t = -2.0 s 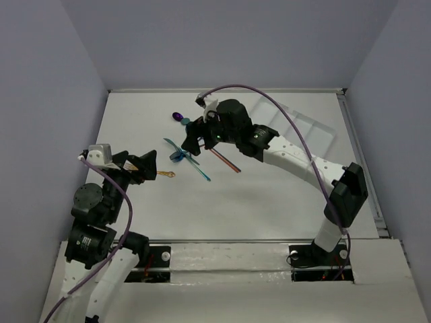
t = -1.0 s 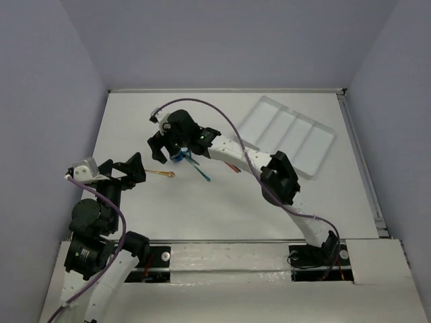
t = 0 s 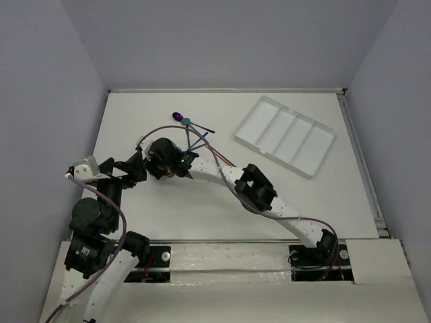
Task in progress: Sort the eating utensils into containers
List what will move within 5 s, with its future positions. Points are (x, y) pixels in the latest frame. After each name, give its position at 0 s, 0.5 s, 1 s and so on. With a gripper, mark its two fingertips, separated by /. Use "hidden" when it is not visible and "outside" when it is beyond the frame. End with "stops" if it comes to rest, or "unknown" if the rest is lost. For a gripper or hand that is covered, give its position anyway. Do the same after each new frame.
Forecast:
gold fork: (151, 172) (149, 171) (146, 171) (200, 128) (254, 103) (300, 129) (317, 148) (310, 148) stops
right gripper: (152, 172)/(158, 180) (153, 173)/(157, 178) (154, 174)/(156, 178) (202, 131)/(205, 134) (251, 110)/(253, 113) (292, 135)/(295, 138) (308, 148)/(312, 152) (304, 142)/(313, 151) (260, 138)/(272, 145) (203, 145)/(211, 154) (184, 141)/(192, 146)

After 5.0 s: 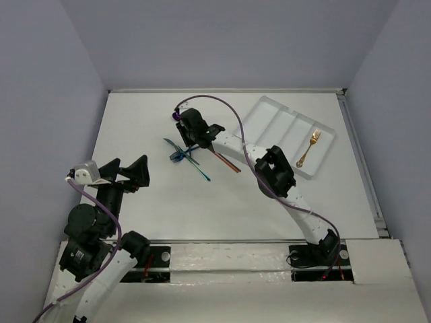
dark blue knife: (189, 141) (191, 141) (195, 141) (245, 106) (260, 116) (266, 126) stops
right gripper: (183, 141)/(191, 145) (189, 141)/(193, 143) (195, 143)/(199, 144) (240, 116)/(242, 118) (253, 120)/(256, 122) (249, 116)/(263, 126) (223, 125)/(234, 129) (191, 131)/(201, 133) (195, 138)/(203, 135) (199, 138)/(203, 137) (200, 138)/(204, 137)

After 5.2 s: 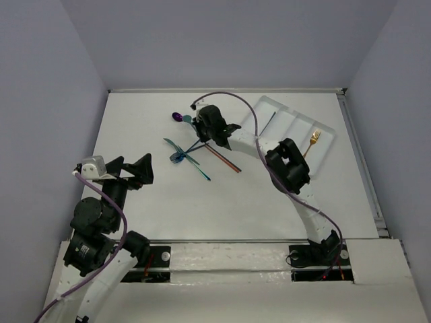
teal spoon: (195, 129) (228, 113) (283, 125) hidden (277, 134) stops
teal knife: (181, 151) (181, 151) (181, 151) (181, 151) (181, 151) (181, 151) (181, 151) (181, 152) (184, 152) (225, 143) (265, 133)
right gripper: (201, 138)/(204, 137) (227, 128)/(231, 129) (271, 137)/(275, 139) (269, 137)/(272, 139) (243, 137)/(253, 143) (203, 146)/(212, 147) (185, 153)/(192, 152) (185, 154)/(190, 153) (188, 156)/(192, 155) (225, 148)/(228, 149) (261, 141)/(264, 142)

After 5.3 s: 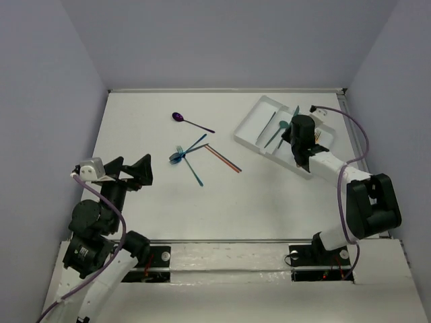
teal knife: (289, 127) (294, 136) (296, 143) stops
shiny blue fork: (188, 149) (188, 149) (188, 149) (188, 149) (188, 149) (188, 149) (188, 149) (192, 153) (198, 157) stops
dark blue fork: (187, 152) (187, 152) (187, 152) (187, 152) (187, 152) (187, 152) (187, 152) (193, 156) hidden hidden (201, 162)
iridescent fork: (189, 166) (189, 166) (189, 166) (189, 166) (189, 166) (189, 166) (190, 166) (198, 172) (206, 181) (209, 186) (209, 186)
right gripper: (283, 137)/(286, 139) (287, 138)/(293, 143) (277, 140)/(287, 146) (238, 142)/(249, 146) (228, 156)/(235, 161) (189, 173)/(197, 172) (191, 169)/(195, 168) (198, 174)/(202, 173) (203, 184)/(208, 182) (199, 179)/(208, 176) (191, 154)/(201, 151)

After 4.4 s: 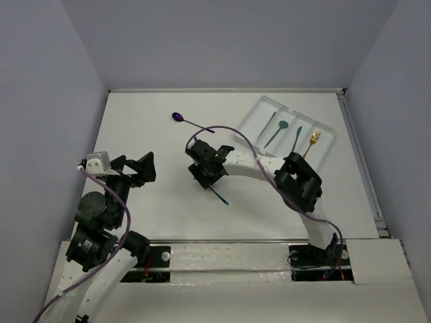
shiny blue fork: (200, 159) (200, 159) (200, 159) (201, 157) (223, 124) (265, 120) (294, 138) (314, 151) stops
right gripper: (203, 188)/(211, 185) (190, 154)/(200, 151) (194, 155)/(203, 152) (198, 156)/(203, 154) (221, 120)/(224, 120) (265, 114)/(268, 115) (295, 130)/(299, 132) (300, 138)/(311, 147) (244, 153)/(255, 156) (202, 164)/(212, 163) (199, 164)/(207, 163)

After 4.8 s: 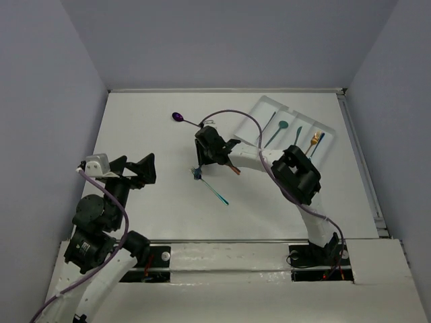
dark blue fork: (201, 162) (202, 161) (204, 155) (215, 137) (307, 140) (317, 145) (314, 146) stops
iridescent fork: (209, 186) (214, 180) (218, 176) stops
dark chopstick: (224, 157) (224, 157) (224, 157) (224, 157) (224, 157) (224, 157) (224, 157) (224, 157) (224, 157) (224, 157) (225, 148)
right gripper: (199, 165)/(208, 164) (199, 164)/(206, 163) (202, 158)/(205, 158) (214, 142)/(218, 143) (303, 142)/(307, 144) (314, 143)/(319, 147) (295, 143)/(306, 149) (244, 153)/(255, 154) (234, 162)/(242, 161) (233, 166)/(238, 163) (233, 160)/(237, 158)

